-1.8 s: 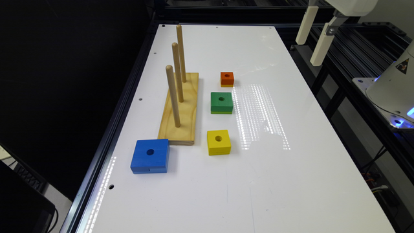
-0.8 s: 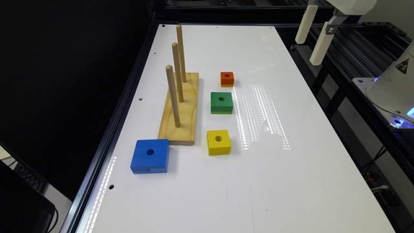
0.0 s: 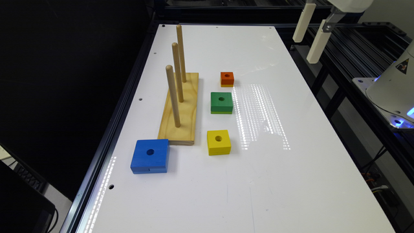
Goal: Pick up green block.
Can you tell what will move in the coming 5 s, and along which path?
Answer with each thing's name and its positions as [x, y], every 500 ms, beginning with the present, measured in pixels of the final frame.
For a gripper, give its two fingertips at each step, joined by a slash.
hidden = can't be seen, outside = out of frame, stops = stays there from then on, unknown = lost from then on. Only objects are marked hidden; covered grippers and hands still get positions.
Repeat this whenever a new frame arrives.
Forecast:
gripper: [312, 61]/[297, 41] [305, 60]/[291, 39] [289, 61]/[277, 41] [281, 63]/[271, 42] [274, 61]/[265, 41] [262, 61]/[254, 41] [240, 65]/[235, 44] [232, 67]/[227, 47] [231, 73]/[226, 52] [228, 86]/[224, 65] [227, 94]/[223, 72]

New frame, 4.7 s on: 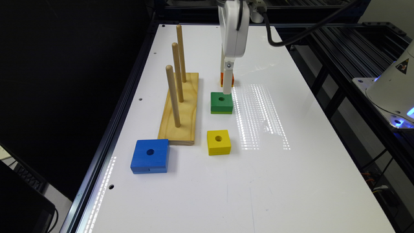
gripper: [227, 93]/[223, 71] [227, 95]/[223, 73] [224, 96]/[221, 75] [224, 93]/[221, 72] [224, 96]/[221, 76] [224, 101]/[221, 80] [223, 107]/[220, 85] [223, 112]/[220, 91] [221, 118]/[219, 96] stops

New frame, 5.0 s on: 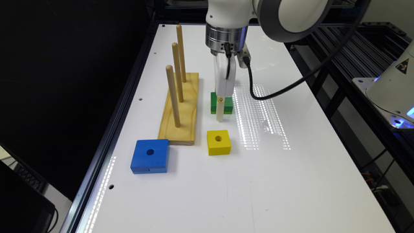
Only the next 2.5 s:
green block: [221, 103] [221, 99] [222, 96] [222, 92] [223, 80] [226, 64]
gripper: [219, 120]/[218, 98] [219, 115]/[218, 95] [219, 110]/[218, 92] [219, 105]/[218, 89] [220, 93]/[219, 77] [224, 78]/[221, 61]

